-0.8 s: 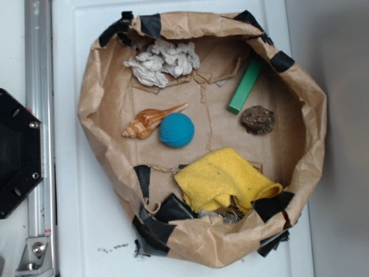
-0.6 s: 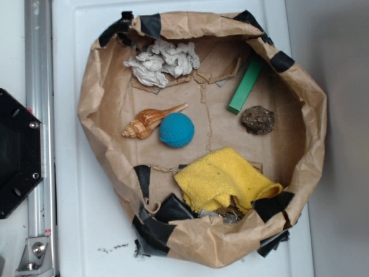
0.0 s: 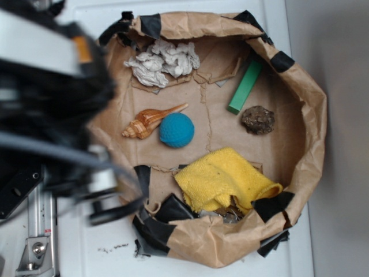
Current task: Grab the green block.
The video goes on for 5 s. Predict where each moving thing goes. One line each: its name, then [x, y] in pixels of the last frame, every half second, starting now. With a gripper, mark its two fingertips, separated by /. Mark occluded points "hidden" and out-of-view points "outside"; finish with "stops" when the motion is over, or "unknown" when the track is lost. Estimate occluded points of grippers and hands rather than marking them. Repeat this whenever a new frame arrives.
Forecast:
green block: [245, 86] [245, 86] [245, 86] [245, 86] [245, 86] [245, 86] [245, 86] hidden hidden [249, 92] [246, 101]
brown rock: [258, 120] [258, 120] [258, 120] [258, 120] [258, 120] [258, 120] [258, 120] [248, 128] [239, 136] hidden hidden
robot gripper: [61, 98]/[86, 153] [149, 77]/[184, 123] [161, 74]/[195, 117] [173, 70]/[206, 111] [195, 69]/[227, 107] [217, 69]/[248, 104] [232, 70]/[259, 99] [232, 84]/[252, 107] [232, 98]/[244, 116] [229, 93]/[238, 111] [230, 95]/[235, 115]

